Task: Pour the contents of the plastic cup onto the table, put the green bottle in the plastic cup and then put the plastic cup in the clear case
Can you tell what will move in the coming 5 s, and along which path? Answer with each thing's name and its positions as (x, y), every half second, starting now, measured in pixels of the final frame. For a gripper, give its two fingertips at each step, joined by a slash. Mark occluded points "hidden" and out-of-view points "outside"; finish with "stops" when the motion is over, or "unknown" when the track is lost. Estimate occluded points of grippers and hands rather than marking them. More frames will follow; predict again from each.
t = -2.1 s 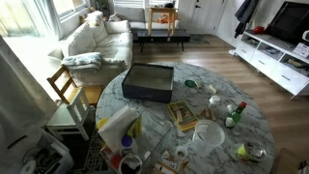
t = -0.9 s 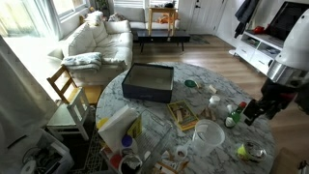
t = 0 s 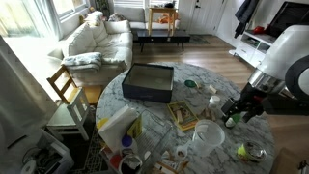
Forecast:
clear plastic cup: (207, 137) (207, 137) (207, 137) (207, 137) (208, 136) (209, 135) (212, 130) (217, 124) (220, 121) (225, 125) hidden
small clear shaker with metal top: (201, 145) (201, 145) (201, 145) (201, 145) (201, 143) (202, 142) (205, 137) (210, 130) (214, 127) (221, 130) hidden
gripper: (243, 120)/(224, 121) (234, 123)/(217, 123) (234, 123)/(217, 122) (230, 125)/(213, 124) (224, 133)/(214, 133) (219, 136)/(218, 136) (222, 126)/(221, 127) (222, 111)/(222, 112) (227, 111)/(227, 112) (229, 112)/(228, 114) (231, 99)/(231, 100)

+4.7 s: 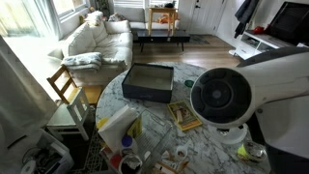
clear plastic cup: (227, 125) hidden (232, 85) (231, 74) (225, 63) (230, 68) (234, 73) hidden (225, 118) (222, 128) (211, 135)
small clear shaker with metal top: (224, 130) hidden hidden hidden hidden hidden (219, 153) stops
gripper: (229, 109)/(229, 111) (231, 94)/(230, 95) (230, 78)/(230, 80) (226, 68)/(226, 69) (221, 60)/(221, 61) (231, 65)/(231, 66) (236, 67)/(235, 69) (230, 84)/(230, 85) (228, 101)/(228, 103) (228, 115)/(227, 116) (220, 126)/(219, 127)

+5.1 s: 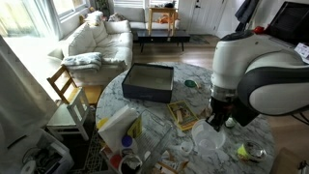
green bottle with red cap: (234, 116) (234, 116) (234, 116) (234, 116) (234, 116) (234, 116) (234, 116) (234, 116) (233, 116) (233, 113) (232, 110)
gripper: (218, 129)/(217, 129) (213, 133)/(212, 134) (219, 133)/(215, 135) (243, 105)/(227, 112) (255, 98)/(235, 106) (262, 98)/(241, 101) (252, 106)/(235, 105) (247, 110)/(232, 108) (242, 111)/(236, 110) (240, 107)/(234, 106) (246, 99)/(240, 100)

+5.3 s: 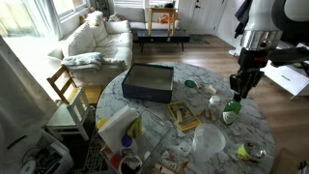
green bottle with red cap: (232, 110) (225, 119) (217, 128) (212, 136) (212, 139) (212, 143) (202, 136) stops
gripper: (243, 97)/(237, 99) (230, 106)/(227, 108) (226, 116)/(224, 119) (219, 121)/(217, 125) (219, 126)/(216, 130) (222, 122)/(213, 132) (223, 118)/(211, 129) (228, 120)/(216, 129) (230, 127)/(217, 135) (228, 128)/(216, 135) (223, 137)/(217, 140)

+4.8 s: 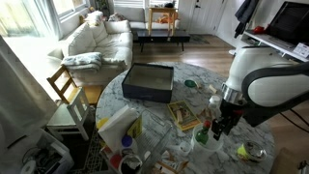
clear plastic cup: (206, 142) (208, 142) (207, 138) (206, 129) (200, 116) (183, 113) (168, 118) (158, 122) (156, 126) (155, 131) (154, 133)
green bottle with red cap: (202, 135) (203, 139) (199, 136) (198, 126) (195, 113) (189, 110) (175, 115) (165, 119) (161, 125) (157, 133) (149, 132)
gripper: (225, 134)/(216, 139) (220, 137)/(219, 138) (218, 132)/(217, 132) (219, 122)/(219, 122) (216, 105)/(215, 105) (197, 104)/(196, 104) (179, 109)/(178, 109) (171, 112)/(170, 112) (169, 118)/(169, 118) (168, 123)/(167, 123) (169, 112)/(158, 115)

